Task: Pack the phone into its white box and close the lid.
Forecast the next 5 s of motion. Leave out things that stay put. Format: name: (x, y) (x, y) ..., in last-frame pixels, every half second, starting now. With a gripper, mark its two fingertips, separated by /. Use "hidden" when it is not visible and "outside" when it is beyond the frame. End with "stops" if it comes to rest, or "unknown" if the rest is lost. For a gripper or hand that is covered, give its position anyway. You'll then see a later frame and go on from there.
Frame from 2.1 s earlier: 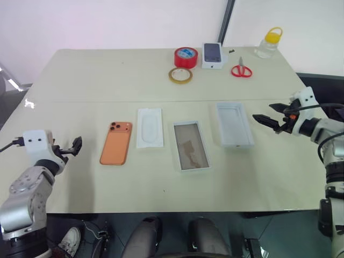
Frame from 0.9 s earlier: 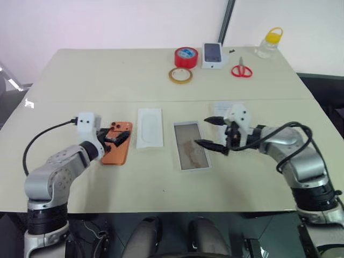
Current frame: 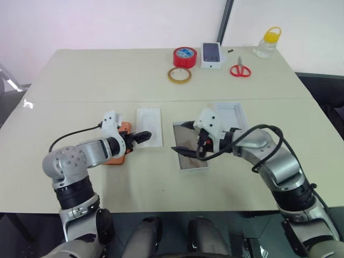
white insert tray: (150, 128) (155, 125) (153, 123) (137, 110) (153, 112) (168, 119) (175, 132) stops
white box base with brown interior: (191, 146) (193, 146) (192, 145) (186, 139) (179, 135) (176, 134) stops
left gripper: (151, 133)/(149, 137) (153, 138)/(150, 142) (149, 134)/(147, 138) (135, 122)/(133, 125) (149, 125)/(147, 129) (164, 131)/(162, 134) (176, 138)/(174, 140) (158, 139)/(150, 136) (141, 145)/(129, 135) (141, 159)/(130, 147) (140, 156)/(130, 146)
right gripper: (171, 148)/(181, 125) (180, 151)/(188, 127) (193, 181)/(195, 154) (181, 161)/(183, 158) (185, 157)/(188, 143) (193, 155)/(197, 130) (195, 152)/(199, 127) (183, 137)/(186, 124) (172, 124)/(172, 120) (169, 123)/(169, 119) (168, 130)/(169, 127)

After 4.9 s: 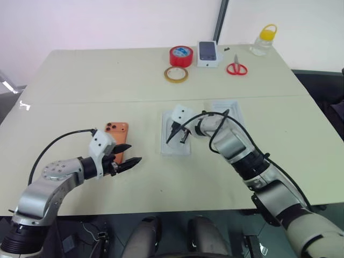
orange phone: (116, 143) (115, 144) (115, 144) (123, 144) (128, 144) (131, 141) (134, 138) (150, 135) (165, 132) (175, 130) (175, 132)
left gripper: (142, 158)/(132, 146) (132, 150)/(124, 145) (123, 142)/(117, 144) (130, 141)/(124, 145) (138, 142)/(131, 147) (133, 143)/(130, 147) (135, 139)/(131, 143) (153, 134)/(149, 138) (172, 128)/(168, 132) (183, 124)/(176, 130) (173, 127)/(169, 131)
right gripper: (172, 128)/(173, 125) (154, 138)/(154, 134) (136, 148)/(136, 144) (134, 149)/(135, 146) (137, 149)/(138, 146) (140, 147)/(140, 144) (158, 127)/(159, 124) (173, 123)/(174, 120) (189, 119)/(190, 116) (198, 117)/(199, 114) (196, 117)/(197, 114)

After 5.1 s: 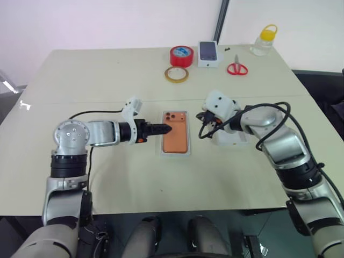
orange phone: (175, 132) (175, 132) (182, 133) (200, 136) (216, 141) (214, 141) stops
white box base with brown interior: (175, 134) (175, 134) (182, 135) (200, 138) (216, 142) (214, 142) stops
white box lid with orange phone picture: (234, 125) (234, 125) (235, 125) (238, 124) (243, 122) (241, 122) (241, 121) (240, 120) (220, 118) (182, 128) (198, 132)
left gripper: (171, 128)/(168, 131) (148, 128)/(144, 130) (167, 138)/(164, 139) (185, 141)/(183, 142) (201, 147)/(198, 148) (194, 138)/(191, 139) (188, 138)/(185, 139) (182, 138)/(179, 140) (173, 131)/(171, 133) (162, 122)/(160, 124) (194, 131)/(190, 134)
right gripper: (196, 117)/(197, 114) (195, 129)/(196, 126) (196, 136)/(197, 133) (210, 142)/(211, 139) (227, 144)/(228, 140) (233, 141)/(234, 138) (232, 135)/(234, 134) (232, 129)/(233, 130) (212, 125)/(214, 127) (176, 131)/(179, 133) (212, 122)/(214, 120)

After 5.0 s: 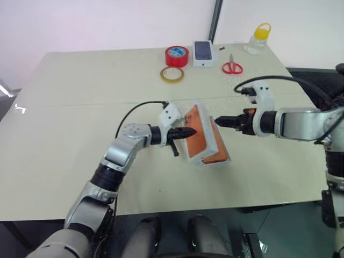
white box lid with orange phone picture: (199, 132) (196, 136) (200, 136) (208, 135) (212, 137) (216, 140) stops
left gripper: (196, 131)/(192, 134) (187, 126)/(184, 129) (175, 130)/(172, 131) (191, 138)/(188, 139) (195, 140)/(193, 142) (199, 142)/(196, 143) (195, 139)/(193, 140) (191, 110)/(188, 111) (204, 120)/(201, 122) (194, 127)/(191, 129) (189, 138)/(186, 139)
right gripper: (214, 121)/(217, 119) (223, 125)/(225, 120) (217, 129)/(219, 126) (220, 130)/(221, 127) (224, 133)/(225, 130) (227, 137)/(228, 133) (226, 137)/(228, 134) (235, 134)/(237, 132) (227, 151)/(229, 149) (232, 147)/(233, 145) (234, 145)/(236, 143)

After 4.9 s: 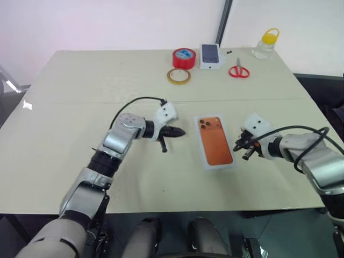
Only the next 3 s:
left gripper: (186, 133)/(183, 134) (198, 154)/(195, 154) (199, 151)/(197, 152) (199, 150)/(196, 150) (199, 144)/(196, 145) (201, 123)/(198, 124) (200, 124)/(198, 126)
right gripper: (235, 143)/(237, 141) (232, 151)/(233, 149) (234, 150)/(235, 148) (233, 150)/(234, 148) (232, 151)/(233, 149) (230, 156)/(232, 154) (230, 153)/(231, 152)

